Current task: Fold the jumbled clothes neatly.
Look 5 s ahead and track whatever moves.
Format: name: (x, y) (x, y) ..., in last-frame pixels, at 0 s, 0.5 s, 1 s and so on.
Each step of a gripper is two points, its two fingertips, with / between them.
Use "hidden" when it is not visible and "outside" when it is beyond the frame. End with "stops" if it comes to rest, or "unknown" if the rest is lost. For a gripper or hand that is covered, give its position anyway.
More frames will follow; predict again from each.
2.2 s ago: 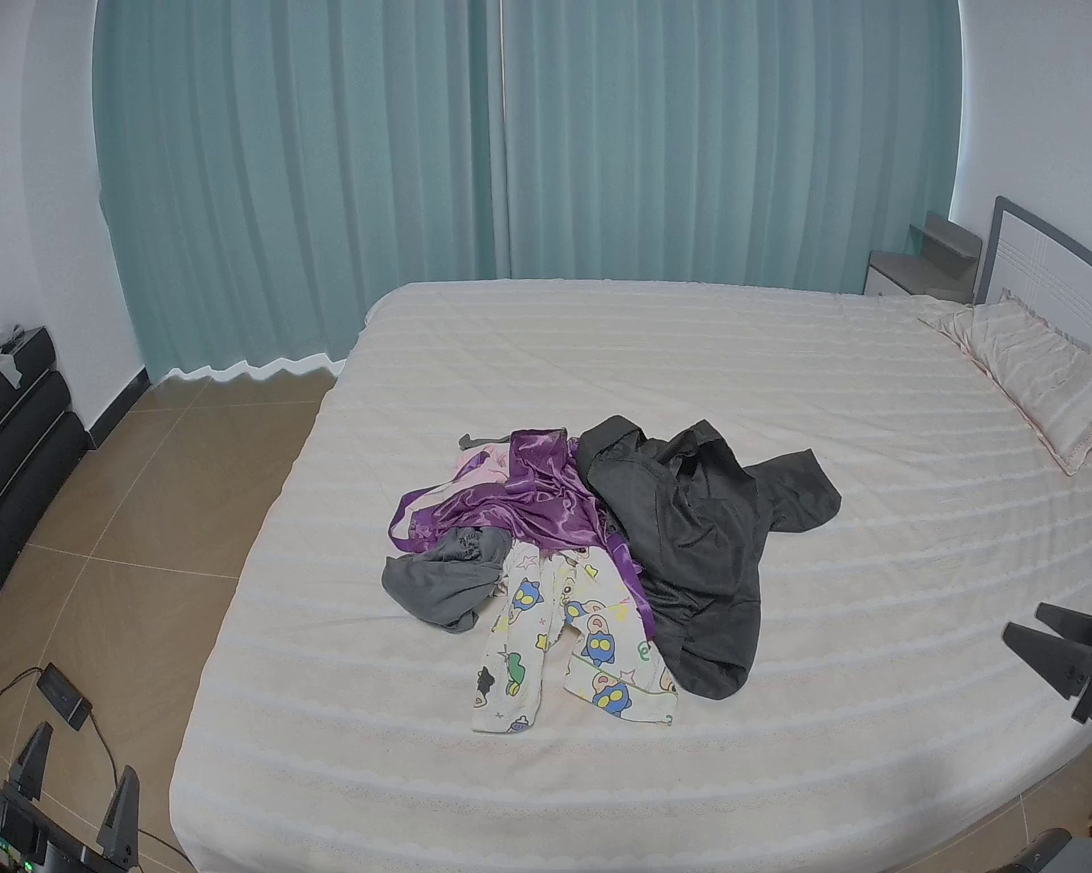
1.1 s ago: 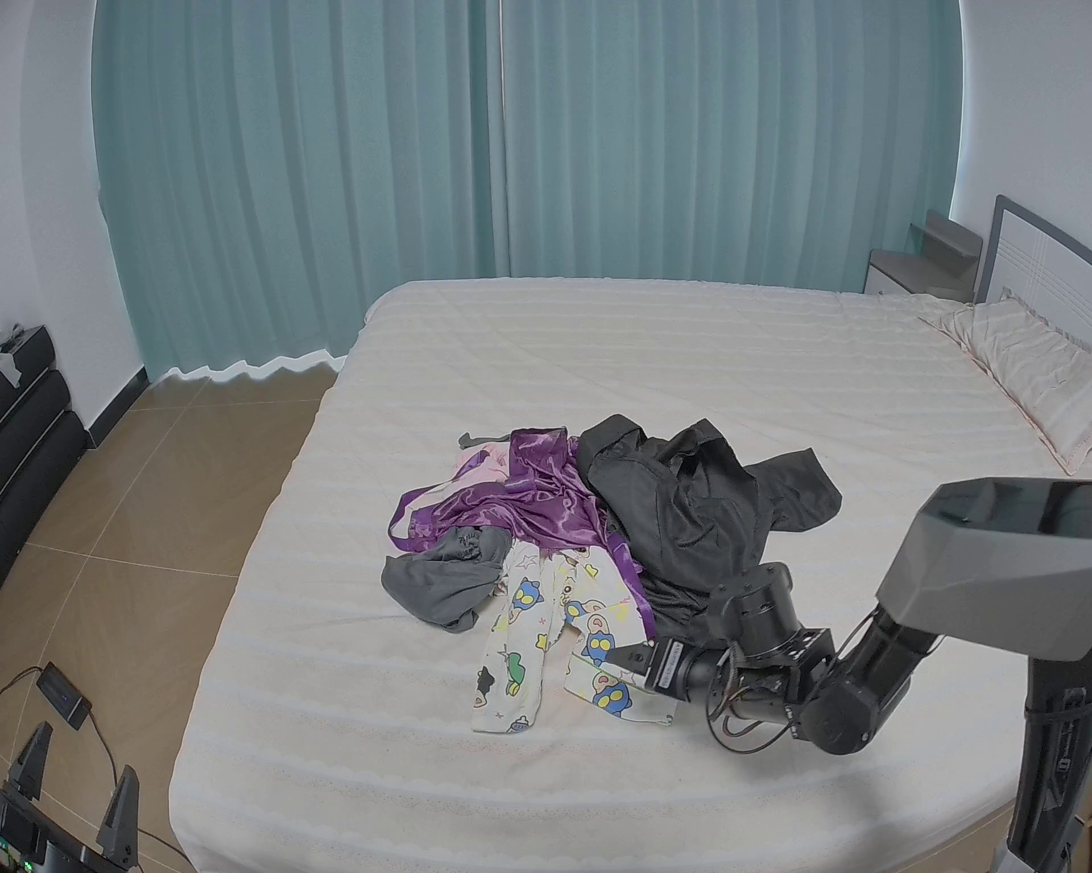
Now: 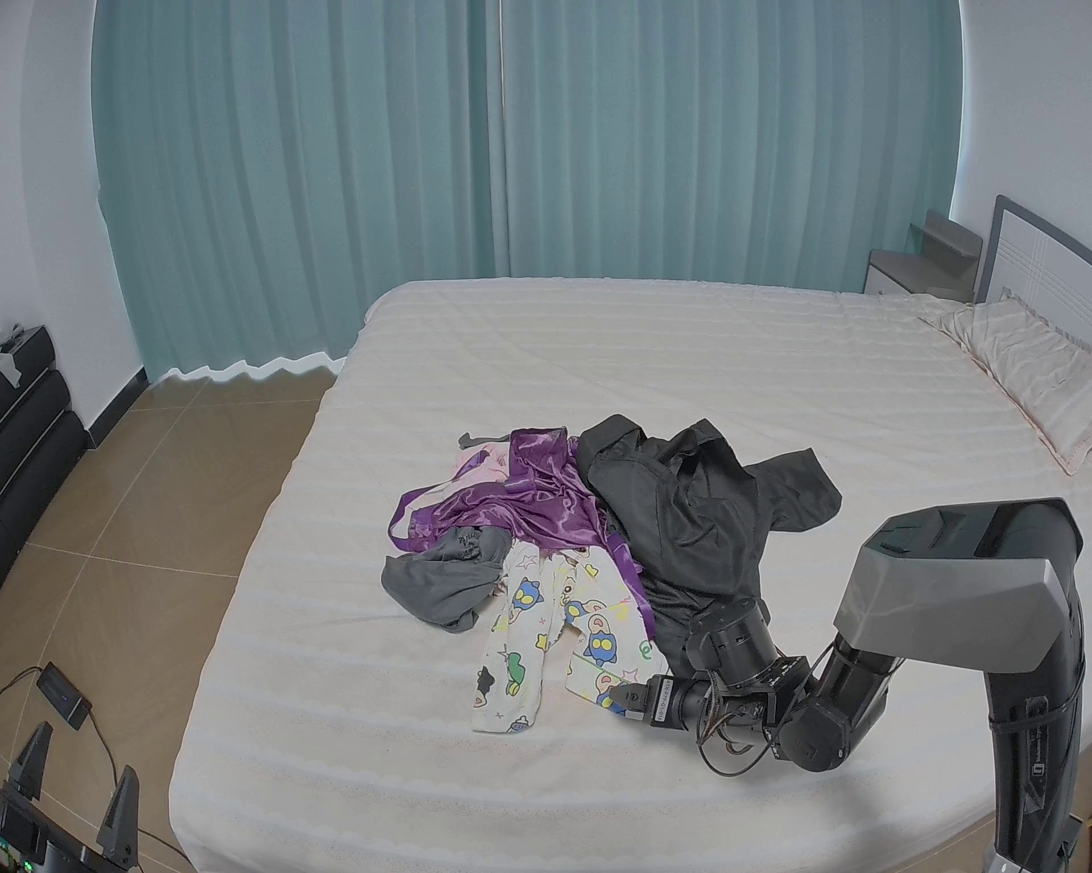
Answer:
white cartoon-print pajama shirt: (567, 624) (567, 624) (563, 622) (569, 620) (593, 631) (642, 657) (696, 685) (700, 682) (700, 675) (701, 661) (704, 649)
robot's left gripper: (49, 725)/(128, 767) (49, 725)/(128, 767) (49, 725)/(128, 767) (49, 725)/(128, 767) (49, 725)/(128, 767) (51, 725)/(131, 769) (21, 674)/(91, 730) (186, 671)/(259, 747) (366, 698)/(444, 754) (478, 739)/(556, 777) (501, 720)/(579, 748)
robot's right gripper: (617, 690)/(689, 702) (584, 679)/(658, 686) (607, 679)/(614, 680) (649, 690)/(654, 691) (718, 692)/(722, 692) (861, 720)/(861, 717) (920, 695)/(918, 691) (913, 653)/(911, 650) (896, 618)/(895, 617) (861, 541)/(861, 541) (838, 513)/(838, 514)

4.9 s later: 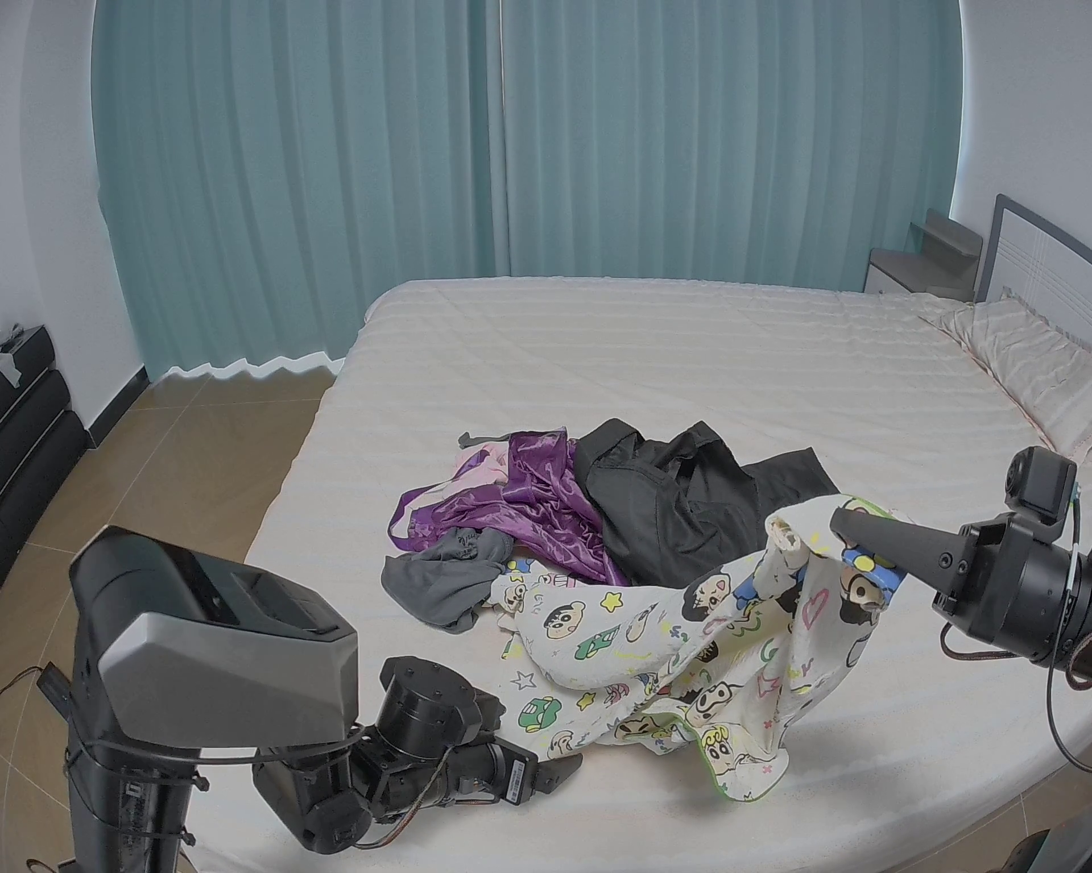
white cartoon-print pajama shirt: (703, 650) (706, 648) (706, 646) (667, 605) (631, 612) (629, 647) (626, 645) (624, 642) (616, 636) (599, 624) (585, 629)
robot's left gripper: (497, 724)/(574, 756) (521, 716)/(576, 729) (521, 658)/(524, 658) (495, 462)/(499, 461) (480, 465)/(484, 463) (503, 542)/(507, 540) (504, 547)/(508, 545) (506, 538)/(510, 536) (505, 532)/(509, 529) (499, 508)/(503, 505) (498, 507)/(502, 504)
robot's right gripper: (838, 517)/(838, 517) (842, 506)/(843, 507) (840, 506)/(841, 508) (815, 333)/(816, 336) (743, 443)/(743, 446) (731, 525)/(732, 527) (733, 544)/(734, 546) (738, 534)/(739, 536) (752, 514)/(753, 516) (763, 490)/(764, 492) (767, 485)/(768, 488)

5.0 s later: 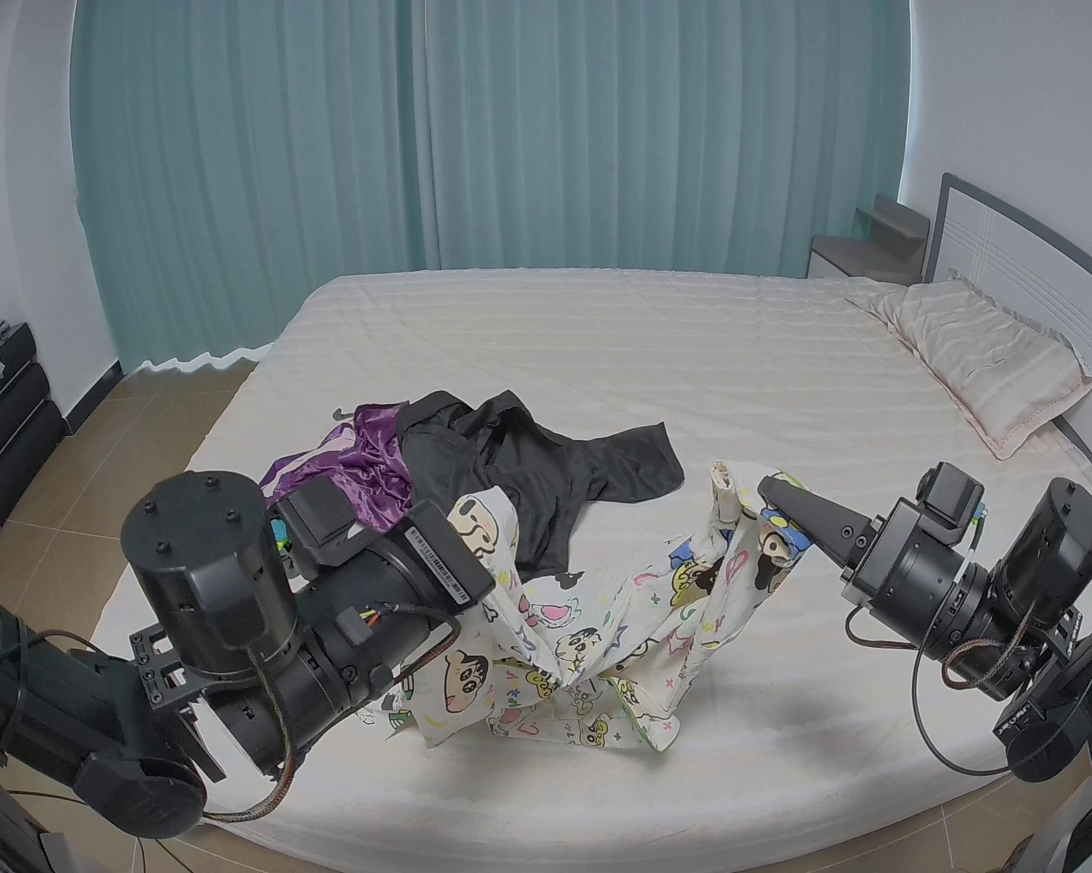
white cartoon-print pajama shirt: (584, 629) (574, 639) (568, 645) (568, 647) (567, 649) (567, 649) (586, 630) (618, 610) (613, 590) (584, 558) (578, 567)
robot's left gripper: (498, 506)/(502, 504) (495, 504)/(499, 502) (495, 504)/(499, 501) (494, 503)/(498, 500) (494, 502)/(498, 500) (497, 505)/(501, 502) (475, 478)/(478, 475) (381, 447)/(384, 443) (255, 385)/(257, 380) (278, 415)/(280, 410) (331, 395)/(333, 391)
robot's right gripper: (767, 484)/(768, 487) (773, 476)/(774, 479) (779, 469)/(780, 471) (782, 467)/(782, 469) (783, 465)/(783, 468) (785, 463)/(785, 466) (807, 436)/(807, 438) (881, 400)/(879, 402) (962, 308)/(958, 311) (878, 257)/(877, 261) (791, 266)/(793, 269)

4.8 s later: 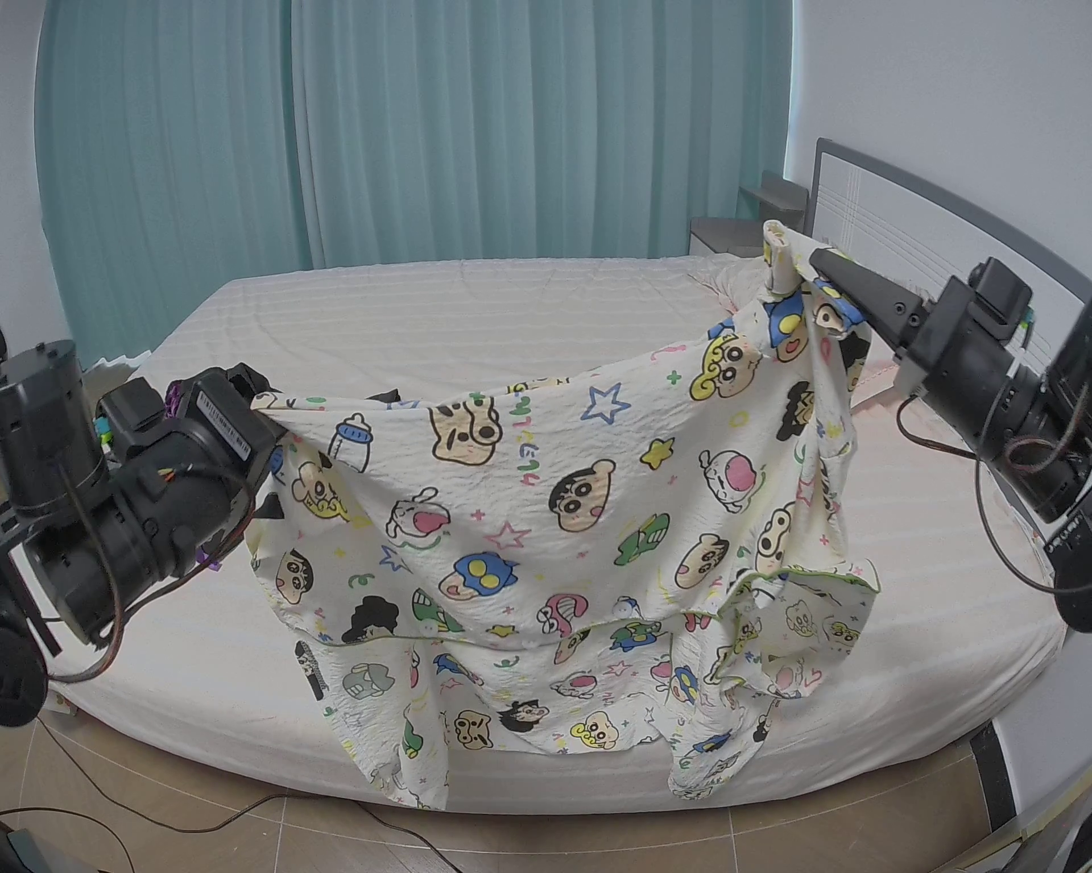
white cartoon-print pajama shirt: (573, 549) (583, 587) (592, 626) (589, 648) (587, 667) (585, 684) (584, 694) stops
robot's left gripper: (300, 410)/(302, 405) (364, 397)/(366, 394) (407, 455)/(410, 453) (424, 483)/(427, 481) (437, 506)/(440, 504) (413, 533)/(464, 485) (373, 525)/(419, 475) (338, 530)/(380, 476) (326, 589)/(362, 515) (361, 606)/(388, 518) (365, 609)/(393, 520)
robot's right gripper: (819, 256)/(820, 260) (777, 278)/(778, 281) (762, 355)/(764, 358) (765, 406)/(767, 409) (764, 442)/(766, 444) (745, 453)/(761, 469) (758, 433)/(795, 474) (805, 495)/(841, 535) (828, 583)/(864, 611) (786, 634)/(826, 648) (787, 650)/(811, 657)

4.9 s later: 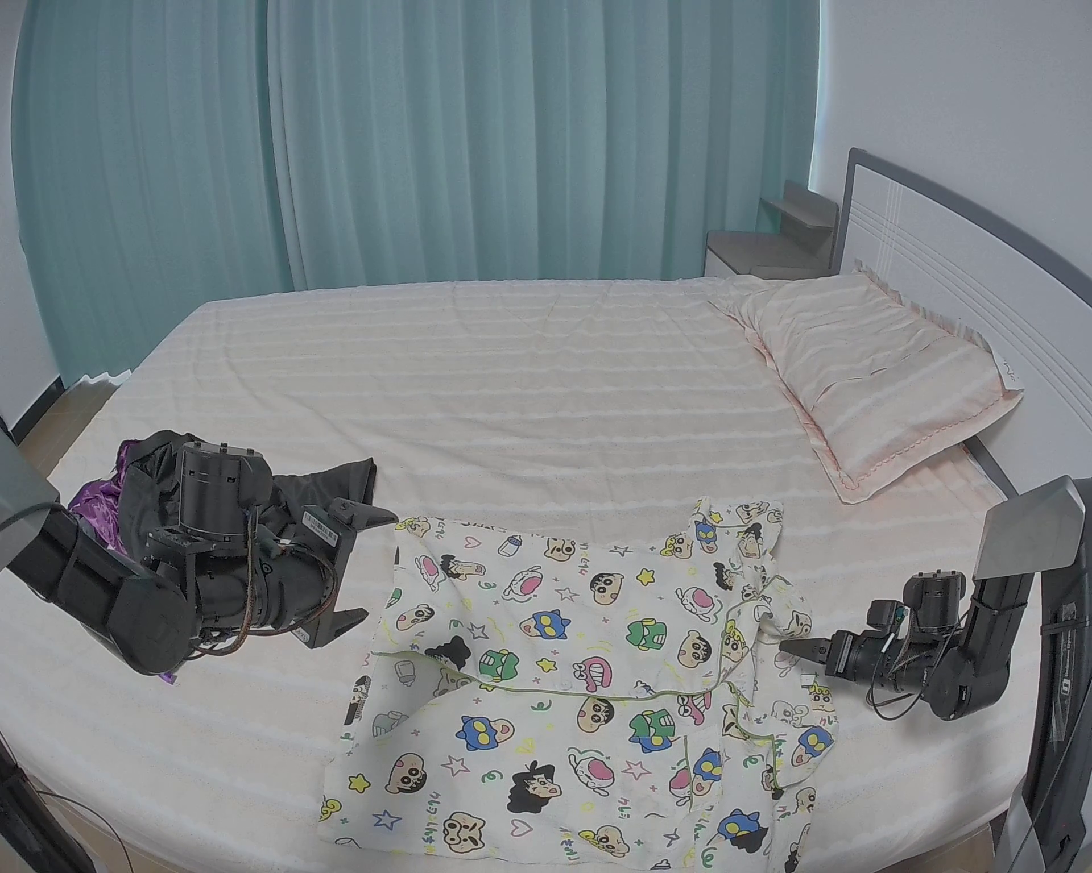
white cartoon-print pajama shirt: (584, 694) (584, 694) (591, 693) (599, 692) (605, 692) (611, 692) (614, 692) (612, 660) (609, 617) (610, 608) (610, 607)
robot's left gripper: (365, 609)/(393, 521) (364, 606)/(392, 518) (363, 606)/(391, 517) (364, 607)/(392, 519) (365, 610)/(393, 522) (366, 611)/(394, 524) (373, 631)/(403, 544) (385, 658)/(417, 570) stops
robot's right gripper: (783, 645)/(819, 657) (801, 652)/(803, 653) (847, 627)/(849, 628) (871, 617)/(873, 618) (882, 624)/(883, 625) (876, 621)/(906, 637) (884, 612)/(921, 638) (858, 654)/(899, 679) (815, 698)/(860, 715) (771, 732)/(823, 742) (787, 727)/(798, 729)

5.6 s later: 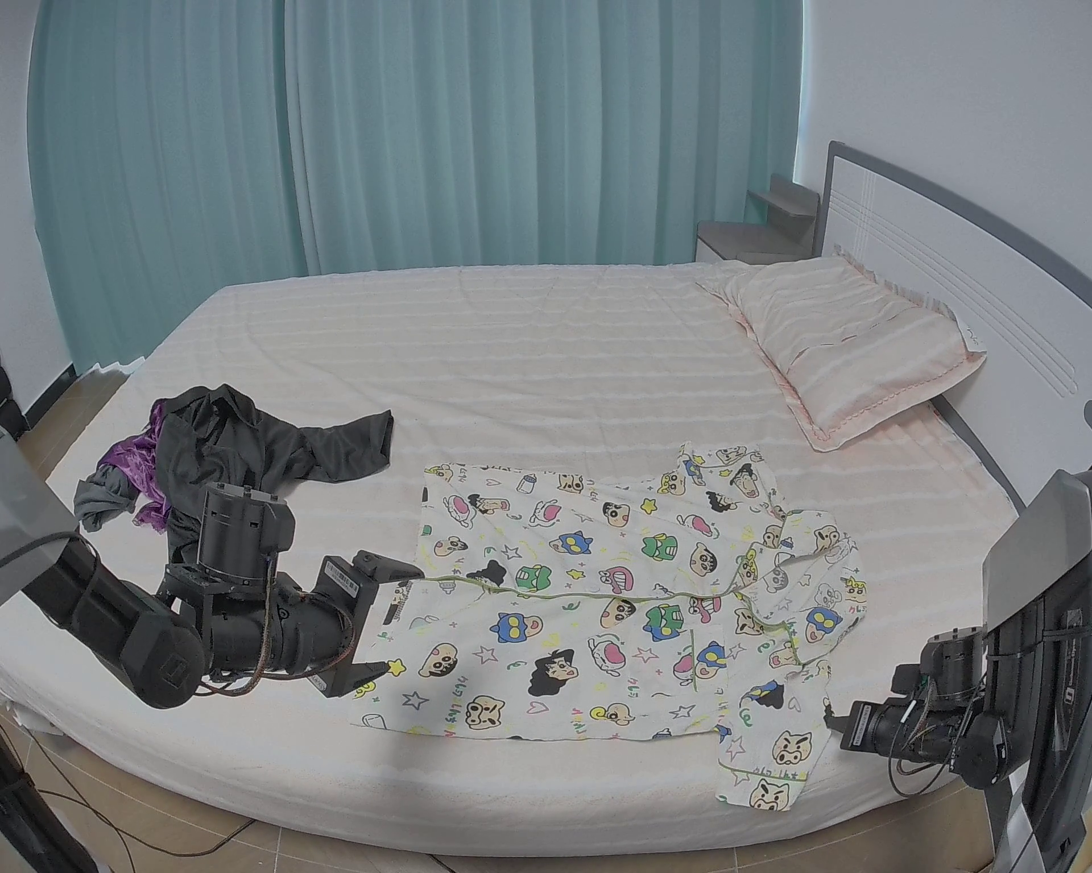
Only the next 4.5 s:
robot's right gripper: (830, 724)/(832, 724) (853, 710)/(859, 711) (799, 737)/(854, 737) (771, 762)/(828, 755) (749, 763)/(807, 755) (784, 758)/(787, 758) (823, 760)/(826, 760) (816, 750)/(860, 743) (790, 718)/(844, 732) (790, 699)/(841, 720)

